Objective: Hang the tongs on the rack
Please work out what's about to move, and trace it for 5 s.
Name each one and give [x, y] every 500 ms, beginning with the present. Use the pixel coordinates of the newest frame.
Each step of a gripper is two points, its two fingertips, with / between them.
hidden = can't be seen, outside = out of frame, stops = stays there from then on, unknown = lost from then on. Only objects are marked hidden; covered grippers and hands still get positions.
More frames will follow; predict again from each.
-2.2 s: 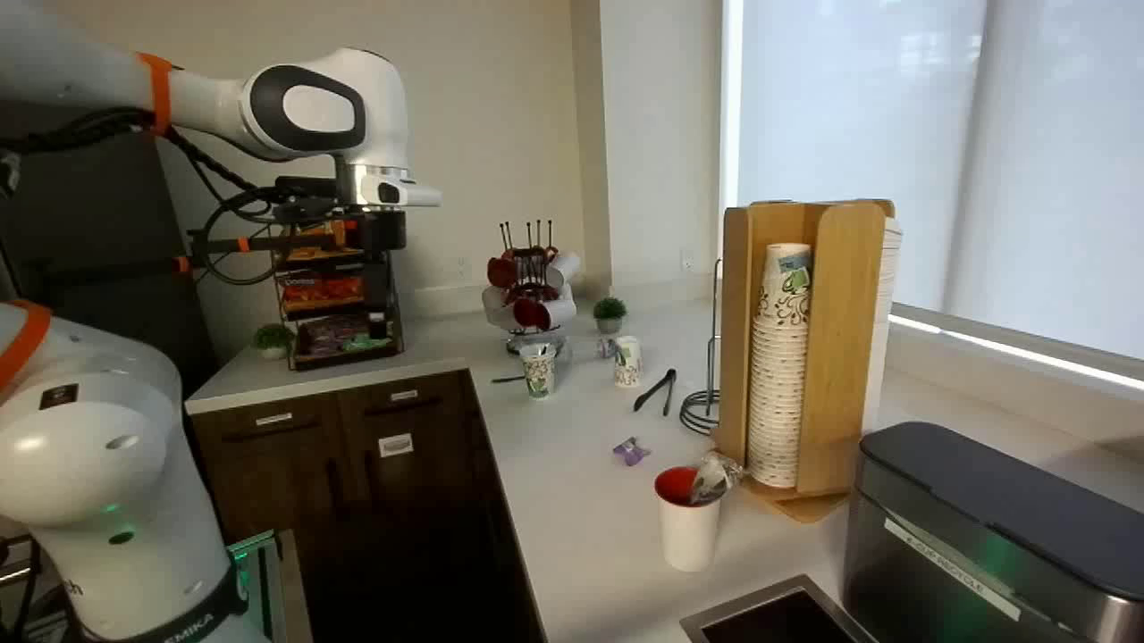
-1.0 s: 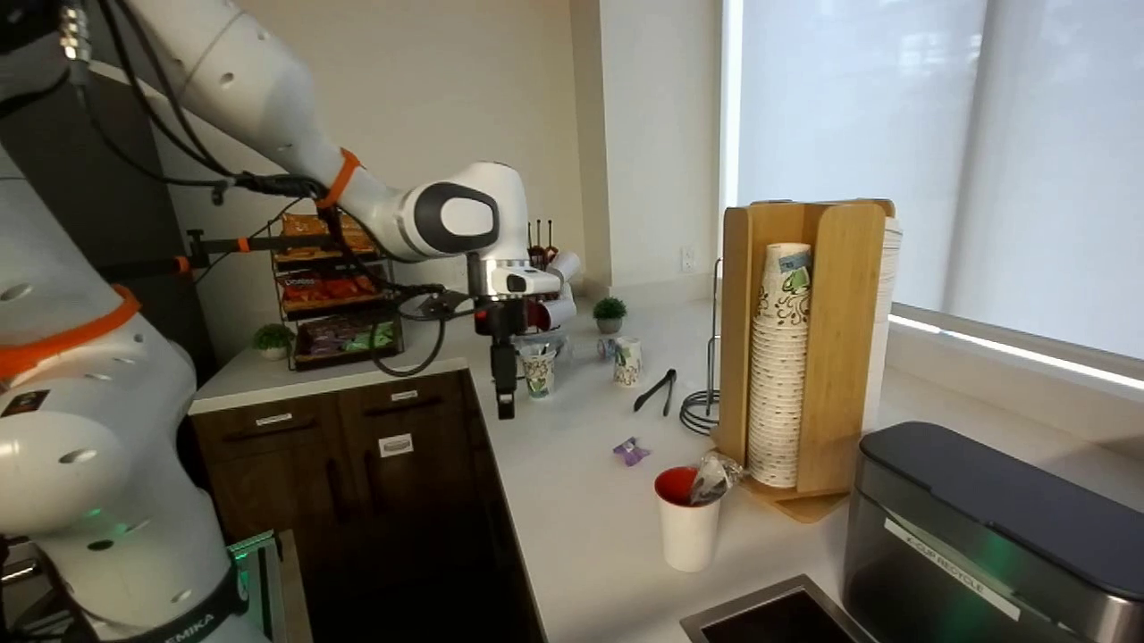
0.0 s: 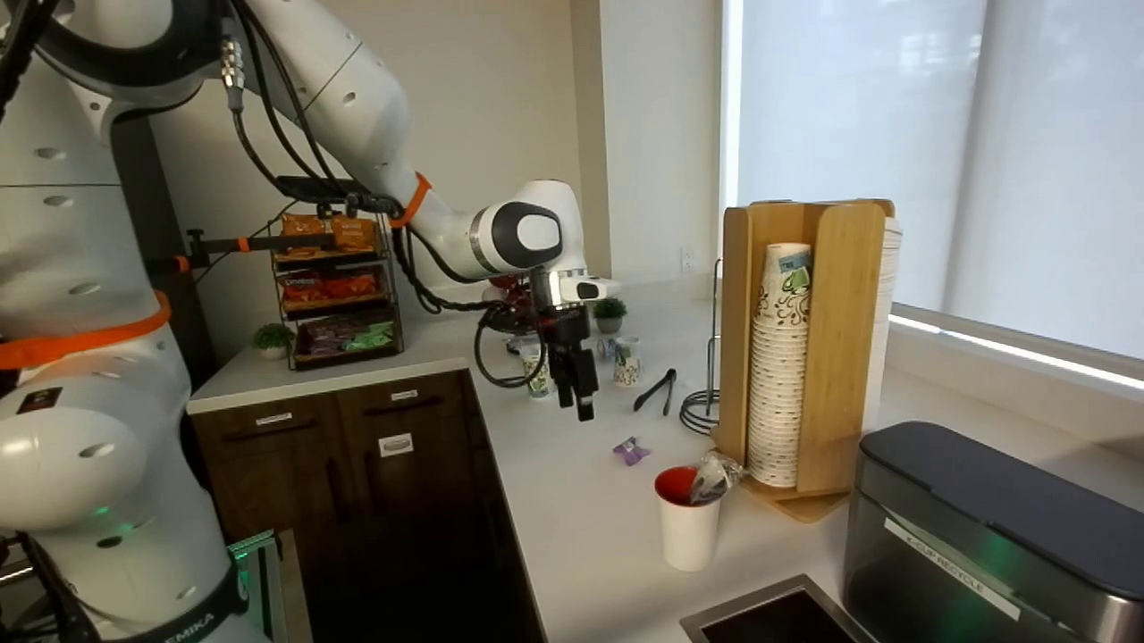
gripper: [584, 421]/[566, 409] [645, 405]/[613, 387] [666, 378]/[628, 371] [669, 377]/[630, 370] [669, 381]/[630, 379] [669, 381]/[632, 382] [670, 382]/[634, 382] [658, 390]/[627, 386] [661, 390]/[632, 386] [663, 390]/[634, 386] [670, 401]/[641, 394]

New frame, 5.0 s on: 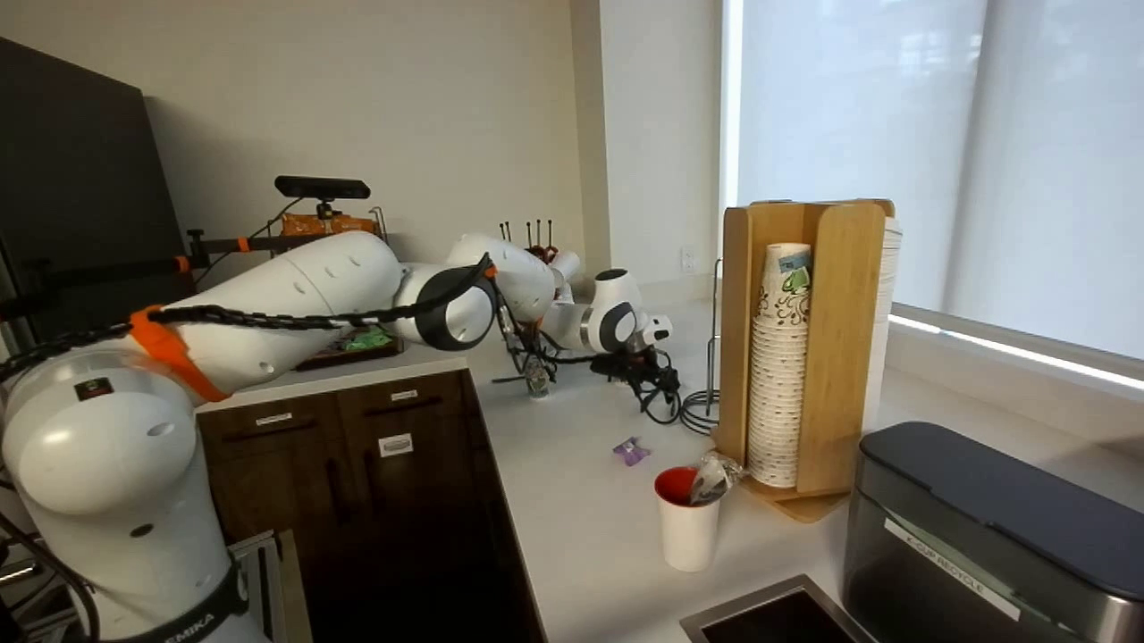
black tongs: [658, 389] [659, 389] [660, 389] [668, 369] [678, 330] [690, 298] [703, 276] [698, 272] [693, 269] stops
gripper: [670, 401]/[641, 394] [668, 390]/[641, 384] [658, 394]/[647, 391] [664, 371]/[661, 370] [673, 335]/[671, 335] [688, 297]/[686, 297] [708, 278]/[706, 278] [708, 271]/[706, 271] [687, 265]/[687, 265] stops

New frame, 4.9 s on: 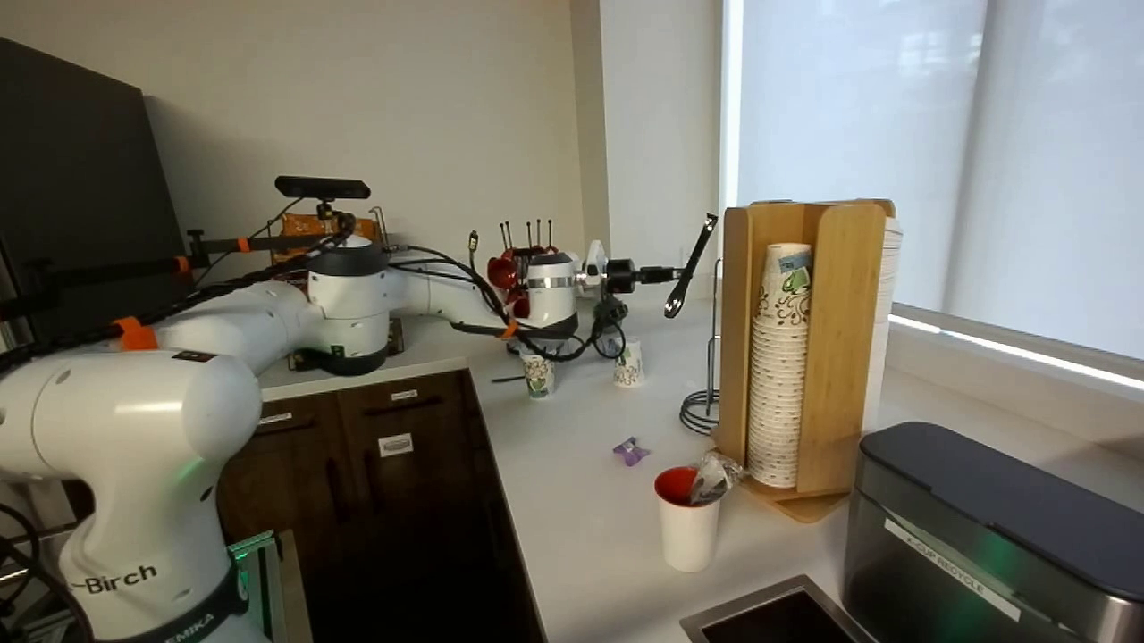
black tongs: [690, 268] [682, 273] [684, 286] [694, 292] [699, 296] [703, 302] stops
gripper: [691, 271]/[691, 271] [682, 274]/[682, 274] [686, 289]/[687, 288] [696, 293]/[697, 293] [701, 297]/[701, 296] [707, 304]/[708, 304] stops

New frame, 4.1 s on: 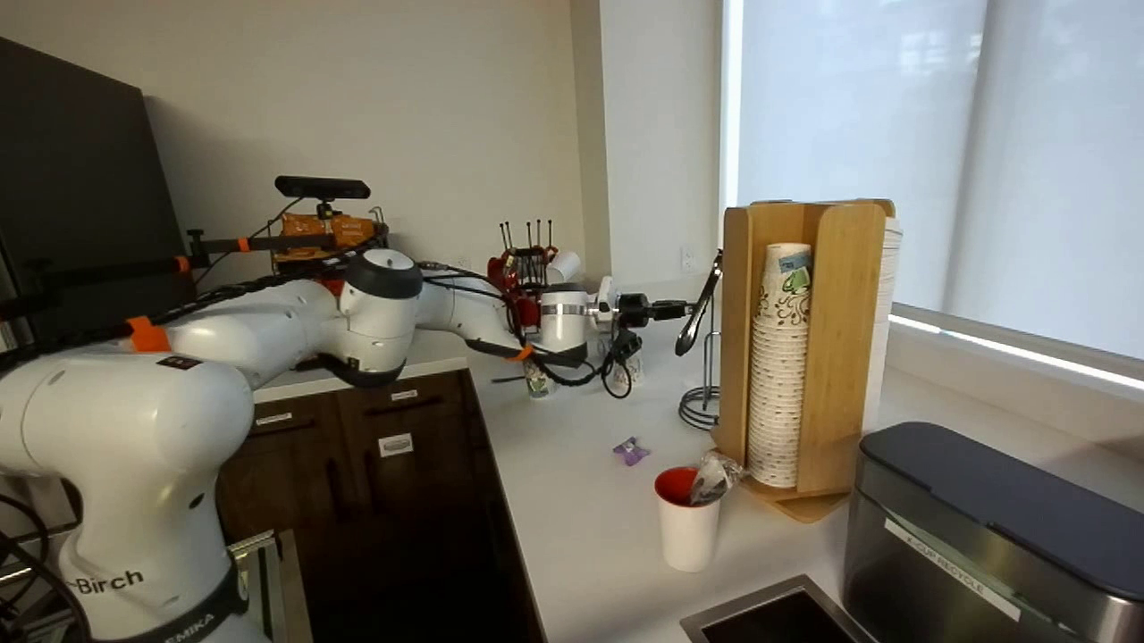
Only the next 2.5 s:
black tongs: [701, 304] [700, 306] [699, 308] [699, 314] [701, 355] [703, 393]

